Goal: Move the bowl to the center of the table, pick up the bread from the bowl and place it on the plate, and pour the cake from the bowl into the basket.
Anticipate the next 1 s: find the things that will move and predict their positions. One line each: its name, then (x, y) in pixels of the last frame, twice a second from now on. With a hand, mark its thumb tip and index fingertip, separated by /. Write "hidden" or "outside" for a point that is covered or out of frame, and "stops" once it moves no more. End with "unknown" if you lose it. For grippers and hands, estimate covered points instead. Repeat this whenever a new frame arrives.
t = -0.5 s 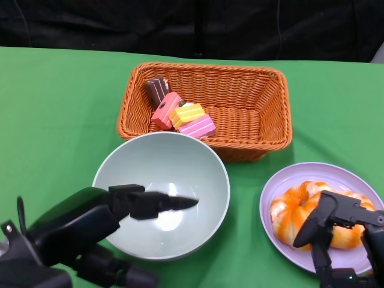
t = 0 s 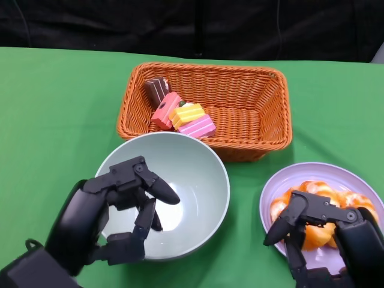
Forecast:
left robot hand: (161, 230)/(179, 202) (148, 256)/(161, 223) (143, 263)/(154, 232)
right robot hand: (290, 236)/(265, 244) (263, 235)/(239, 244) (269, 236)/(247, 247)

